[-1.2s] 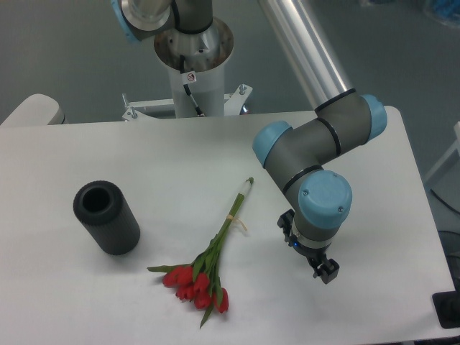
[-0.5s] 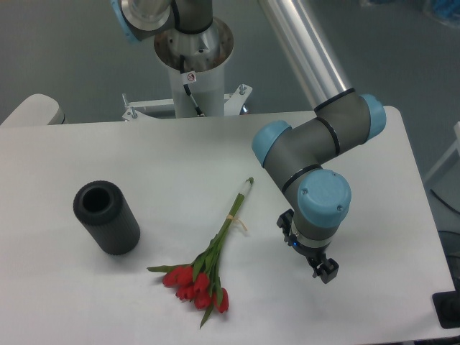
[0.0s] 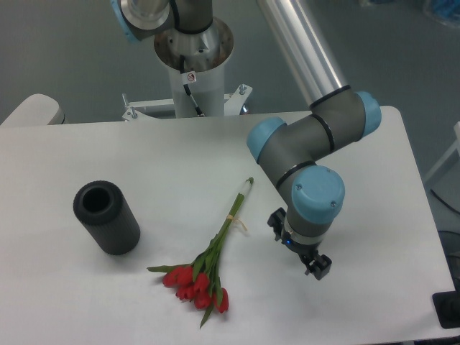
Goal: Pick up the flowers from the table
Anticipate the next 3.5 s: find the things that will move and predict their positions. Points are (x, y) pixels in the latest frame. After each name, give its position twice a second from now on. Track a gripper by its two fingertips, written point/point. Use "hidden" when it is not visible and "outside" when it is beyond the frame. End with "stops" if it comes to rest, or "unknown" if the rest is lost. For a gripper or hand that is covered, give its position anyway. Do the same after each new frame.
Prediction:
bunch of red tulips: (208, 263) (208, 263) (208, 263) (208, 263) (205, 261) (217, 265) (235, 270) (248, 274)
gripper: (309, 271)/(281, 239) (277, 249)/(246, 222) (251, 245)/(220, 222) (237, 244)/(206, 224) (219, 243)/(204, 233) (221, 246)/(213, 241) (239, 251)/(236, 250) (272, 256)/(270, 255)

